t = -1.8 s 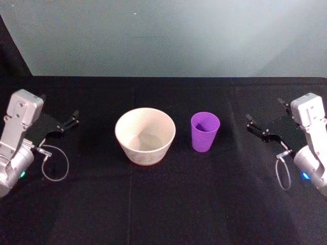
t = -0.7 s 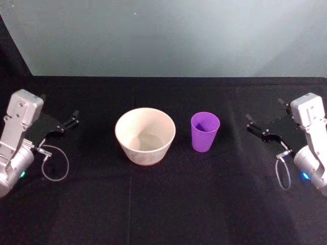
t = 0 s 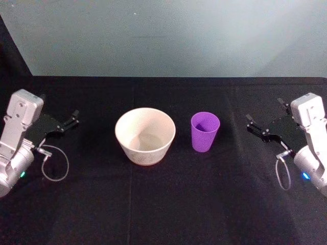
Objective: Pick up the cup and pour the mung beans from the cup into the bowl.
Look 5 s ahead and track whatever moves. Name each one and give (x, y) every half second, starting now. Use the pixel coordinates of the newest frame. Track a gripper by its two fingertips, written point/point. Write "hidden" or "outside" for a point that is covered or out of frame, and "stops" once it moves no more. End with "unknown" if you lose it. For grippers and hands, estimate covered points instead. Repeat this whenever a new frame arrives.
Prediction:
purple plastic cup: (204, 131) (204, 131) (204, 131) (202, 130) (201, 130) (200, 130) (200, 130) (200, 128) (202, 120) (204, 112) (205, 111)
robot's right gripper: (249, 119)/(278, 103) (244, 134)/(272, 118) (217, 145)/(243, 127) (199, 139)/(224, 122) (190, 138)/(214, 122) (186, 136)/(210, 121) (185, 136)/(209, 120) (187, 132)/(205, 120) (189, 120)/(207, 108) (192, 114)/(210, 102) (192, 114)/(211, 102)

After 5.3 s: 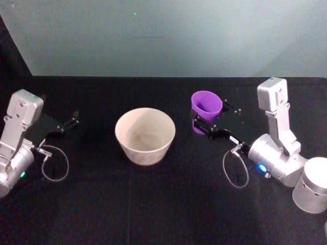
purple plastic cup: (205, 111) (205, 111) (205, 111) (205, 111) (205, 111) (205, 111) (205, 111) (205, 111) (205, 111) (204, 111) (197, 107)
robot's right gripper: (192, 114)/(210, 102) (192, 114)/(210, 102) (192, 114)/(210, 102) (192, 114)/(210, 102) (192, 114)/(210, 102) (192, 114)/(210, 102) (192, 114)/(210, 102) (192, 114)/(210, 102) (192, 114)/(210, 102) (191, 115)/(209, 103) (184, 115)/(202, 97)

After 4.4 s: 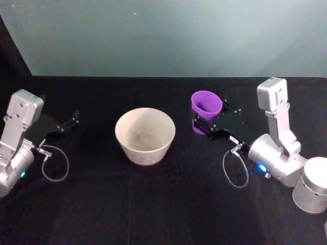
purple plastic cup: (205, 111) (199, 108) (192, 104) (180, 98) (171, 98) (166, 105) (165, 105) (164, 105) stops
mung beans: hidden hidden hidden hidden hidden hidden (158, 114) (156, 115) (154, 116) (153, 117) (151, 121)
robot's right gripper: (192, 114)/(210, 102) (186, 116)/(203, 99) (179, 115)/(191, 93) (173, 110)/(179, 85) (165, 112)/(166, 87) (161, 117)/(158, 94) (162, 118)/(156, 95) (161, 117)/(153, 95) stops

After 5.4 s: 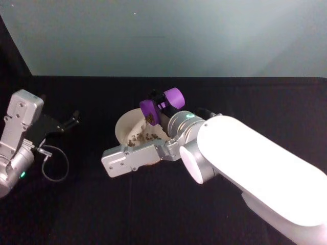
purple plastic cup: (161, 106) (161, 106) (162, 106) (163, 105) (167, 100) (187, 94) (197, 104) (204, 117) (204, 123) (203, 127) (203, 128)
mung beans: (148, 128) (146, 136) (145, 140) stops
robot's right gripper: (160, 118)/(150, 97) (161, 118)/(150, 98) (162, 119)/(149, 100) (163, 117)/(150, 98) (162, 111)/(159, 88) (180, 102)/(193, 79) (187, 109)/(205, 92) (191, 120)/(207, 107) (193, 125)/(208, 114) (190, 129)/(206, 116) (190, 121)/(212, 103)

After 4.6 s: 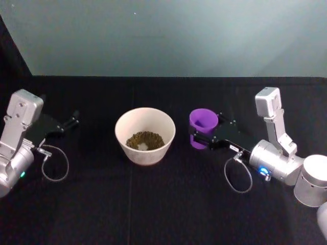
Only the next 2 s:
robot's right gripper: (190, 130)/(207, 116) (191, 119)/(213, 101) (219, 102)/(246, 88) (235, 116)/(263, 106) (233, 119)/(261, 109)

